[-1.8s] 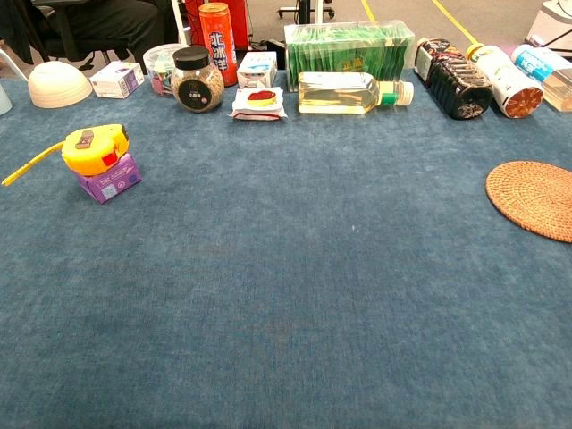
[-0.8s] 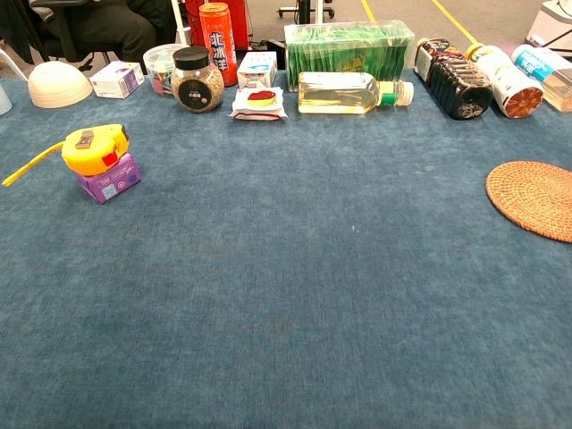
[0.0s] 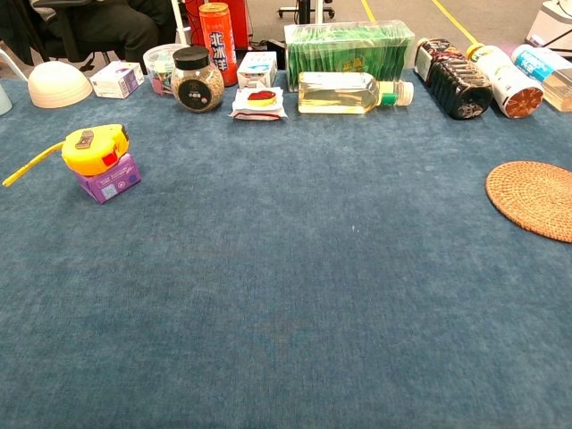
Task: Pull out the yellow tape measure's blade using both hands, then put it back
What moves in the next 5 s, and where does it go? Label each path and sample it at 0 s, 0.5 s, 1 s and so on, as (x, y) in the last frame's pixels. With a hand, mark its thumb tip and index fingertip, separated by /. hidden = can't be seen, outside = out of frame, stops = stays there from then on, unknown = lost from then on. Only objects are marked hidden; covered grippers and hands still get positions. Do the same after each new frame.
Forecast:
yellow tape measure: (94, 149) (94, 149) (94, 149) (94, 149) (94, 149) (94, 150) (93, 149) (83, 145) (48, 149) stops
left robot hand: outside outside (36, 173)/(63, 116) (61, 172)/(83, 121) (68, 174)/(87, 127) (72, 173)/(86, 131) (74, 169)/(83, 130) (65, 155)/(74, 119) (41, 128)/(53, 104) (28, 132)/(38, 110) outside

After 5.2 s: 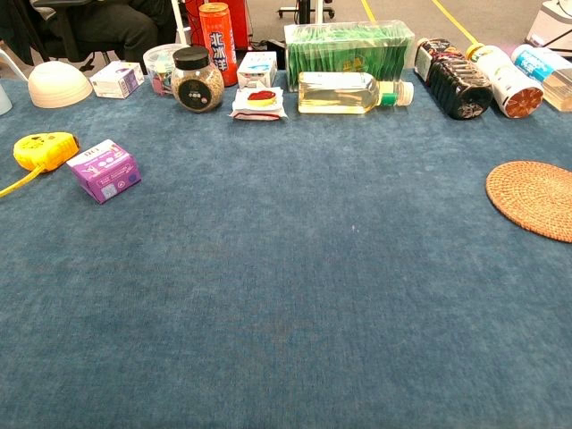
yellow tape measure: (45, 151) (45, 151) (45, 151) (45, 151) (45, 151) (38, 157) (29, 162) stops
left robot hand: outside outside (48, 144)/(67, 117) (49, 147)/(67, 122) (45, 151)/(63, 129) (59, 158)/(79, 137) (61, 152)/(83, 129) (28, 143)/(55, 107) (9, 161)/(36, 127) (19, 173)/(44, 139) (21, 174)/(43, 142)

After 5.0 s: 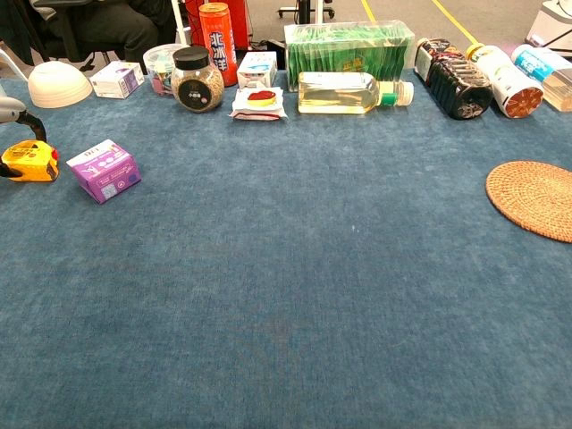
yellow tape measure: (30, 162) (36, 159) (51, 131) (87, 103) (141, 96) (198, 96) (255, 99) (290, 103) (306, 107) (320, 112) (330, 118)
left robot hand: (21, 174)/(43, 142) (28, 173)/(48, 140) (44, 146)/(64, 111) (78, 117)/(104, 80) (130, 110)/(157, 73) (188, 110)/(214, 71) (246, 114)/(266, 73) (282, 118)/(298, 76) (300, 121)/(311, 80) (314, 127)/(324, 86) (326, 133)/(333, 92)
right robot hand: outside outside outside outside (531, 131)/(519, 56) (462, 136)/(470, 50) (405, 129)/(427, 42) (379, 132)/(408, 51) (362, 137)/(392, 58) (354, 135)/(387, 57) (349, 133)/(384, 57)

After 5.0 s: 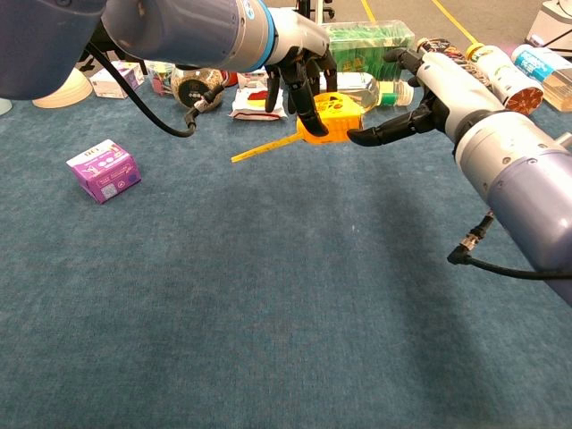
yellow tape measure: (330, 118) (328, 122) (327, 127) (322, 127) (317, 126) (306, 125) (298, 126) (296, 124) (292, 122) (283, 116) (251, 109)
left robot hand: (326, 133)/(333, 92) (324, 138)/(332, 97) (319, 140)/(325, 101) (313, 139)/(320, 101) (309, 139)/(316, 100) (297, 138)/(305, 100) (289, 139)/(297, 101) (286, 137)/(294, 99) (283, 134)/(291, 97) (273, 129)/(283, 91) (240, 121)/(253, 84)
right robot hand: (349, 133)/(384, 57) (350, 133)/(389, 60) (355, 132)/(394, 61) (364, 124)/(399, 58) (373, 123)/(409, 58) (382, 122)/(412, 66) (397, 111)/(401, 89) (404, 104)/(408, 97) (403, 104)/(408, 97) (417, 100)/(422, 92) (447, 88)/(451, 81)

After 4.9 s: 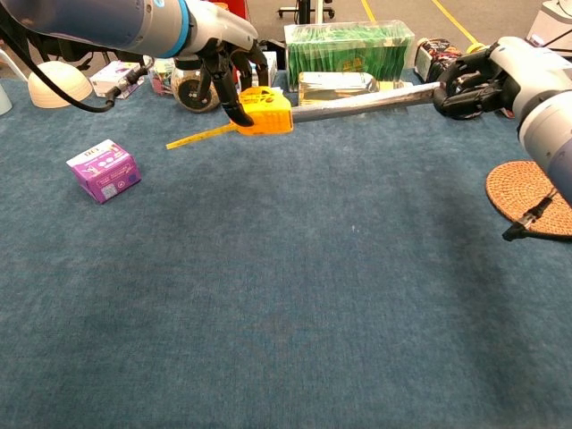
yellow tape measure: (263, 112) (204, 98) (145, 91) (140, 91) (175, 94) (207, 101) (220, 105) (179, 95) (98, 100) (52, 126) (68, 139)
left robot hand: (252, 123)/(265, 87) (192, 110)/(208, 74) (134, 102)/(153, 67) (128, 102)/(147, 67) (163, 105)/(181, 70) (196, 112)/(212, 77) (208, 115)/(225, 80) (165, 105)/(186, 70) (83, 111)/(107, 75) (38, 138)/(61, 101) (55, 151)/(77, 115)
right robot hand: (438, 90)/(442, 83) (483, 79)/(487, 71) (518, 74)/(521, 64) (513, 74)/(517, 65) (479, 76)/(483, 67) (420, 90)/(421, 80) (382, 108)/(395, 63) (401, 112)/(425, 42) (440, 118)/(457, 44) (471, 128)/(480, 48) (491, 126)/(499, 43)

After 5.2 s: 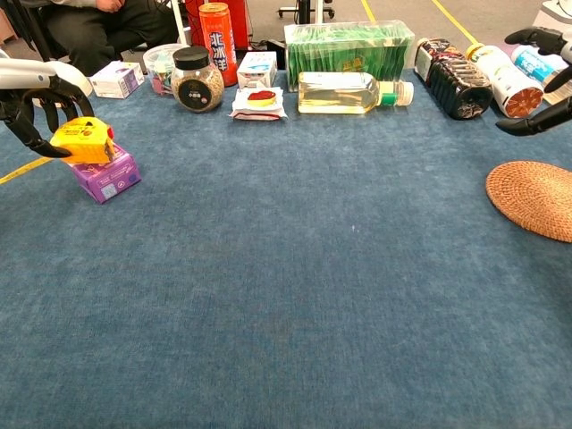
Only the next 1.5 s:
left robot hand: (71, 154)/(91, 118) (64, 164)/(94, 119) (46, 142)/(77, 82) outside
right robot hand: (497, 124)/(506, 39) (503, 119)/(513, 34) (518, 113)/(526, 27) outside

